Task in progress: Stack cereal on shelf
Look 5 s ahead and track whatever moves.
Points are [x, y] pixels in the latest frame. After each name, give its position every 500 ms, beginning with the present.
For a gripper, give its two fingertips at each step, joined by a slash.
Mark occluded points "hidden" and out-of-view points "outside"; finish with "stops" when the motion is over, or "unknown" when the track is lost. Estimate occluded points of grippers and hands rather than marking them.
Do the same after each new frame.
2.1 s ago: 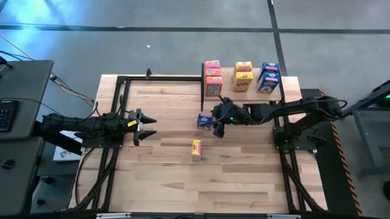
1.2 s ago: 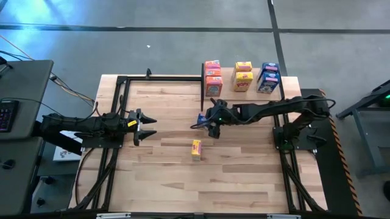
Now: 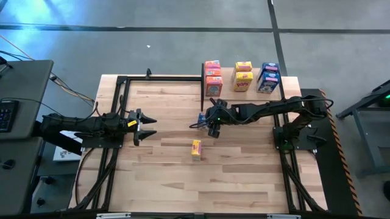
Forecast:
blue cereal box: [205, 122] [216, 122] [233, 117] [244, 112] [256, 106] [265, 101] [265, 100] [266, 99] [265, 96] [265, 94] [266, 92]
robot's right gripper: [206, 122]/[208, 116] [218, 122]/[219, 115] [235, 117]/[237, 110] [254, 111]/[256, 104] [265, 107]/[267, 100] [269, 100]/[271, 94] [270, 98]/[272, 91] [269, 98]/[272, 91] [269, 97]/[272, 90] stops

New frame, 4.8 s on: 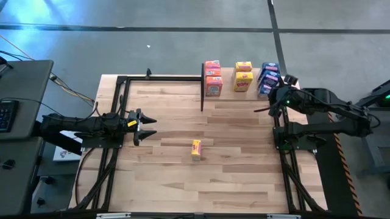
robot's right gripper: [268, 95]/[271, 88] [268, 94]/[271, 87] [268, 94]/[271, 87] [268, 95]/[272, 86] [269, 94]/[274, 84] [270, 93]/[275, 83] [269, 98]/[275, 89] [263, 102]/[270, 96] [264, 101]/[273, 95] [265, 99]/[273, 94] [266, 96]/[275, 92]

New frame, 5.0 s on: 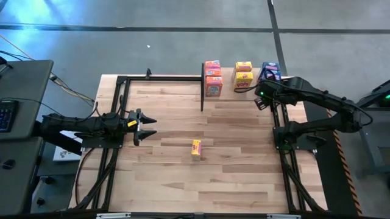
robot's right gripper: [266, 96]/[275, 92] [265, 99]/[274, 93] [262, 98]/[271, 92] [247, 102]/[252, 94] [236, 118]/[238, 109] [241, 124]/[242, 115] [245, 129]/[244, 120] stops

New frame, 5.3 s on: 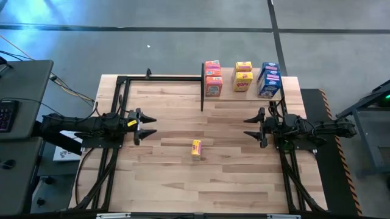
robot's left gripper: [157, 121]/[157, 131] [156, 115]/[156, 124] [153, 106]/[153, 117] [165, 100]/[169, 108] [179, 110]/[185, 117] [186, 120]/[193, 125] [187, 123]/[196, 129] [188, 132]/[198, 137] [192, 137]/[201, 143] [193, 140]/[202, 146] [192, 143]/[202, 148]

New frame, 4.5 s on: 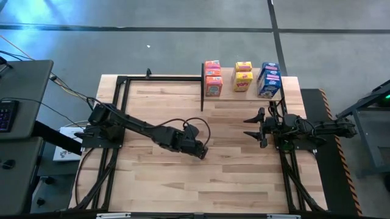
robot's left gripper: [193, 140]/[202, 146] [192, 143]/[202, 148] [194, 144]/[200, 148] [200, 145]/[204, 149] [213, 136]/[214, 142] [215, 121]/[216, 127] [214, 116]/[215, 121] [211, 117]/[212, 122] [211, 119]/[211, 124] stops

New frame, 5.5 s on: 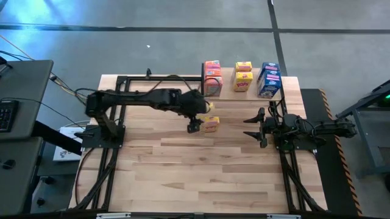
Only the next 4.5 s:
robot's left gripper: [202, 111]/[203, 122] [185, 114]/[186, 125] [170, 119]/[169, 131] [161, 121]/[160, 133] [157, 122]/[156, 134] stops
robot's right gripper: [243, 132]/[243, 122] [243, 132]/[243, 122] [243, 132]/[243, 122] [243, 132]/[243, 122] [243, 132]/[243, 122] [243, 132]/[243, 122] [243, 132]/[243, 122] [243, 132]/[243, 122] [244, 128]/[245, 118] [247, 116]/[248, 106]

